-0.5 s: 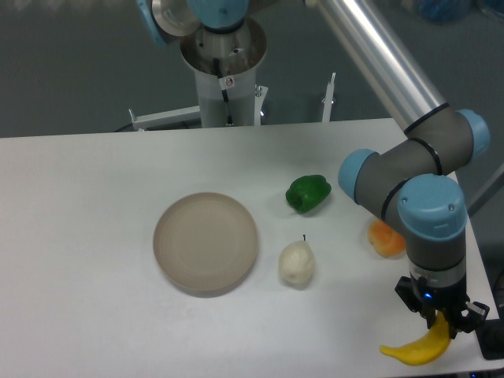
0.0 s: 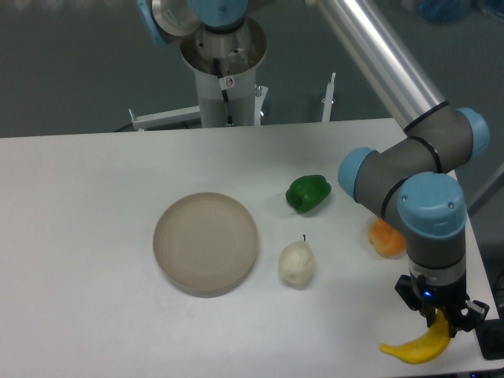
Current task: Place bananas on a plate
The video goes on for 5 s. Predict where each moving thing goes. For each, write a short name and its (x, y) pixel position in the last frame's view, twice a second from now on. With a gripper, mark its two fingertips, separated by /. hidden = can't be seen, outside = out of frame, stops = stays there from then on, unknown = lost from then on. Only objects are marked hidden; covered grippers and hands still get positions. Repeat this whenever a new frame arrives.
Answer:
yellow banana: (438, 326) (411, 314) (385, 303) (353, 289) (303, 270) (252, 251) (222, 238) (220, 241) (218, 245) stops
gripper: (455, 334)/(436, 325) (450, 334)/(431, 326) (421, 329)/(402, 323) (365, 286)/(347, 282) (292, 252)/(276, 247) (237, 249)/(222, 246) (233, 240)/(219, 237) (230, 240)/(217, 236) (229, 245)/(215, 242) stops

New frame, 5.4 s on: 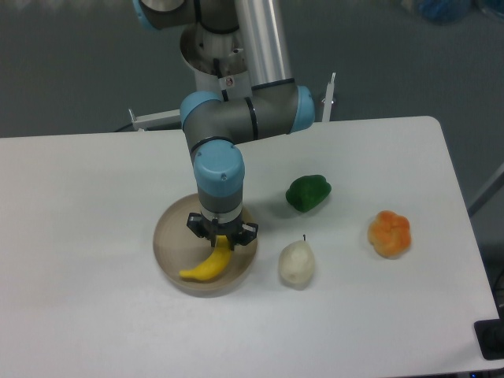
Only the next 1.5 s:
gripper: (231, 245)/(214, 242) (249, 245)/(209, 238) (286, 245)/(240, 241) (360, 250)/(313, 238)

